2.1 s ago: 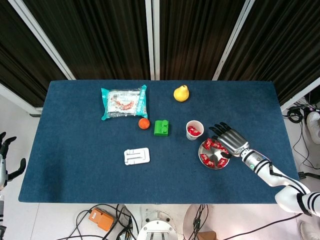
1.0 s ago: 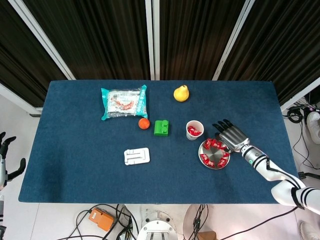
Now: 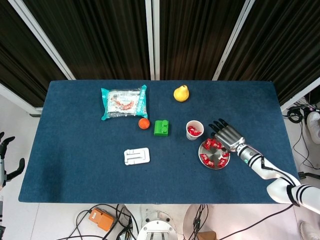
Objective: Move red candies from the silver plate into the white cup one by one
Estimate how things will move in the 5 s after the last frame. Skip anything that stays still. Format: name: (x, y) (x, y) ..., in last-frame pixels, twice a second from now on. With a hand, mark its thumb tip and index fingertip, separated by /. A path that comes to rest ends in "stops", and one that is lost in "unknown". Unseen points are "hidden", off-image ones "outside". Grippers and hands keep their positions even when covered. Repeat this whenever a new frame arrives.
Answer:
red wrapped candy: (217, 144) (217, 145) (218, 147) (217, 149) (218, 148) (215, 138) (207, 129) (196, 127) (193, 128) stops
right robot hand: (222, 149)/(211, 136) (220, 151)/(210, 138) (221, 151)/(212, 139) (220, 152)/(212, 141) (220, 152)/(213, 143) (218, 142)/(212, 133) (210, 133)/(204, 124) (199, 131)/(193, 122) (202, 130)/(193, 119) (218, 137)/(208, 120) (225, 153)/(214, 135)

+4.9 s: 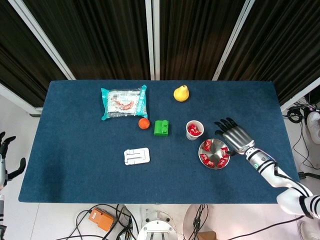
red wrapped candy: (207, 145) (207, 146) (206, 147) (207, 147) (207, 150) (208, 151) (209, 152) (211, 149) (211, 137) (200, 125) (195, 127)
right robot hand: (226, 152)/(216, 134) (218, 156)/(208, 139) (212, 156)/(206, 142) (212, 154)/(204, 142) (212, 154)/(204, 144) (211, 154)/(205, 146) (211, 155)/(206, 147) (213, 152)/(209, 145) (214, 140)/(210, 133) (202, 129)/(198, 121) (196, 130)/(192, 123)

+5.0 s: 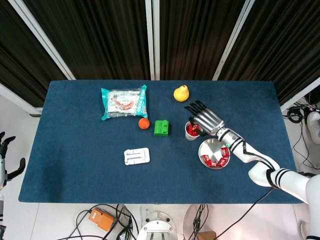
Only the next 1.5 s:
right robot hand: (196, 130)/(192, 123) (198, 130)/(191, 121) (210, 125)/(202, 107) (247, 138)/(244, 111)

